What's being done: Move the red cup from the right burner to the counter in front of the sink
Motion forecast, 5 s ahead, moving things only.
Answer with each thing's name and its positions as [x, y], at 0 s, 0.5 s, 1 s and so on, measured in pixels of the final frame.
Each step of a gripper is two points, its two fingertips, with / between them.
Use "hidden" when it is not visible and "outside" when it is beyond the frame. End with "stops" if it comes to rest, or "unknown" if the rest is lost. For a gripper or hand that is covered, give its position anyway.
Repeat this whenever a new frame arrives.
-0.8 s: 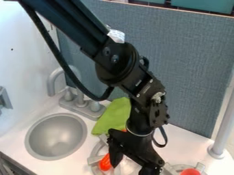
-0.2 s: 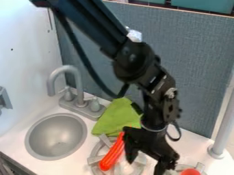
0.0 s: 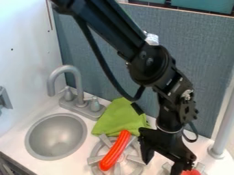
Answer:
red plastic cup: [190, 174] [190, 174] [190, 174] [190, 174] [189, 174] [176, 173] [154, 171] [133, 168] [99, 166] [75, 166] [68, 165]
black robot gripper: [146, 164]/[173, 174] [161, 166]/[188, 174] [164, 168]/[191, 174] [163, 172]/[189, 174] [163, 174]/[185, 174] [154, 173]/[170, 173] [135, 170]/[148, 170] [117, 168]/[126, 167] [85, 166]/[93, 164] [63, 167]/[70, 165] [56, 167]/[62, 166]

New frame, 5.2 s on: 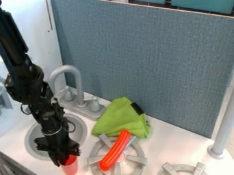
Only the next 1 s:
black robot gripper: [58, 166]/[63, 165] [55, 162]/[65, 160] [47, 155]/[67, 155]

